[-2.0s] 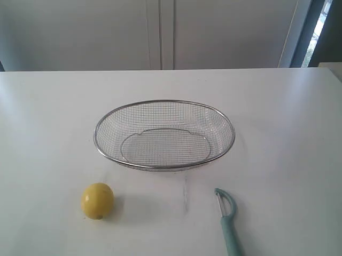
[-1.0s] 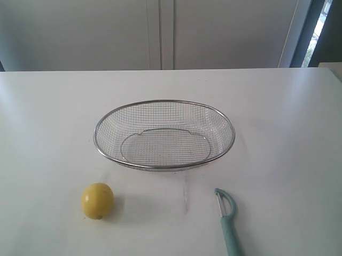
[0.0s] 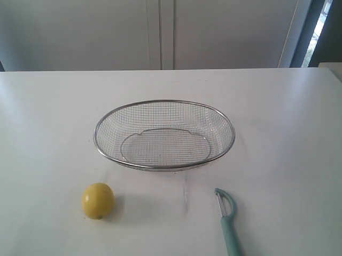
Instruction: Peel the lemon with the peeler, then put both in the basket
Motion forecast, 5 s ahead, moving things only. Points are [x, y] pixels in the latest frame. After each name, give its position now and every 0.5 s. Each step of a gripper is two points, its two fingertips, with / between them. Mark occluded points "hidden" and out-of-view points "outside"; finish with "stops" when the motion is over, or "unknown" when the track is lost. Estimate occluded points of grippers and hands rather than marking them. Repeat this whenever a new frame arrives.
robot's right gripper: outside outside outside [236, 202]/[236, 202] [223, 217]/[225, 216] [218, 229]/[238, 224] [217, 228]/[238, 224] [220, 233]/[240, 229] [218, 236]/[239, 233] [218, 238]/[239, 235] [216, 242]/[237, 239]

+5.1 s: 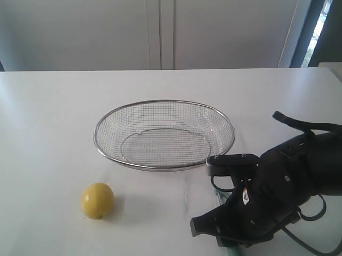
teal peeler: [228, 225] [228, 225] [227, 225] [226, 225] [226, 225] [226, 225] [227, 225] [230, 216] [229, 197] [223, 180] [223, 180]
robot's right gripper: [216, 242]/[237, 239] [217, 244]/[238, 241] [217, 244]/[238, 241] [214, 246]/[234, 242] [216, 246]/[236, 243] [221, 252]/[237, 249] [223, 254]/[238, 251] [227, 241]/[243, 237] [236, 226]/[249, 216] [225, 204]/[238, 194] [223, 200]/[236, 190]

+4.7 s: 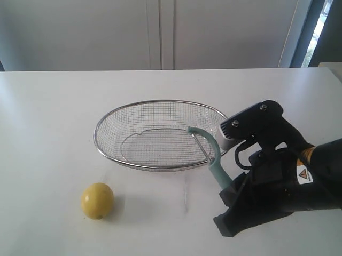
teal peeler: [220, 174] [224, 183] [216, 174] [233, 159] [234, 158] [229, 167] [231, 173] [231, 172] stops
robot's left gripper: outside outside outside outside outside outside outside outside [27, 166]/[30, 167] [73, 167]/[98, 175] [69, 177]/[99, 183]
robot's right gripper: [223, 200]/[236, 190] [226, 207]/[239, 197] [216, 198]/[230, 189] [234, 177]/[248, 171] [234, 183]/[244, 172] [236, 198]/[247, 187] [236, 198]/[247, 188] [236, 197]/[247, 187] stops

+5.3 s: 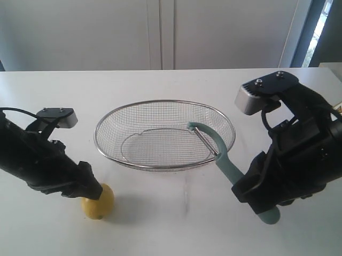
yellow lemon: [98, 201] [98, 201] [98, 201] [98, 202] [93, 166] [65, 175] [36, 179] [48, 157] [103, 145] [130, 134] [127, 135]
teal peeler: [230, 171] [231, 172] [231, 172] [231, 172] [232, 170] [233, 170] [223, 176] [195, 185] [171, 186] [163, 190] [159, 189]
robot's left gripper: [72, 190]/[103, 192] [81, 191]/[112, 187] [89, 201]/[121, 198] [91, 203]/[119, 203] [90, 169]/[116, 177] [71, 152]/[90, 179] [39, 159]/[57, 205] [43, 139]/[66, 175] [108, 132]/[126, 162] [137, 126]/[152, 150] [131, 128]/[148, 150]
robot's right gripper: [235, 195]/[246, 185] [235, 195]/[246, 186] [235, 195]/[246, 186] [235, 196]/[247, 186] [237, 195]/[248, 185] [237, 196]/[249, 186] [228, 193]/[240, 185] [194, 208]/[207, 206] [164, 205]/[176, 205] [157, 205]/[168, 207] [151, 204]/[162, 207]

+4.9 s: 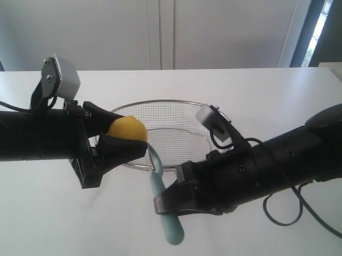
yellow lemon: [127, 134] [128, 137] [129, 139] [129, 141] stops
teal peeler: [159, 191] [160, 180] [162, 169] [163, 158] [165, 172] [166, 182] [163, 175] [161, 168] [161, 158] [180, 139] [230, 145]
robot's left gripper: [131, 126]/[147, 148] [132, 133]/[149, 154] stops
robot's right gripper: [153, 208]/[164, 210] [152, 198]/[162, 202] [153, 191]/[164, 193] [155, 177]/[166, 178] [203, 165]/[216, 163] [155, 194]/[165, 197] [152, 196]/[162, 199] [151, 193]/[162, 196] [153, 175]/[164, 177] [171, 166]/[182, 162] [227, 169]/[241, 166]

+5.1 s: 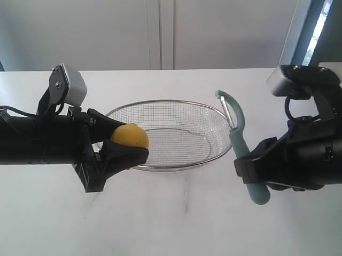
teal peeler: [241, 147] [227, 166] [188, 175] [167, 181] [163, 182] [158, 183] [163, 156] [193, 135] [234, 144] [228, 164] [210, 179]
robot's left gripper: [132, 133]/[148, 155] [132, 133]/[148, 155] [136, 134]/[152, 156] [137, 133]/[152, 156] [136, 133]/[152, 156] [136, 137]/[152, 158] [135, 137]/[151, 158] [135, 137]/[151, 158] [137, 137]/[152, 159] stops
robot's right gripper: [235, 169]/[249, 166] [230, 181]/[244, 180] [176, 195]/[190, 195] [156, 202]/[169, 202] [154, 200]/[168, 201] [147, 203]/[161, 204] [153, 176]/[167, 177] [184, 161]/[198, 158] [239, 155]/[255, 153] [221, 186]/[235, 184] [204, 200]/[217, 198]

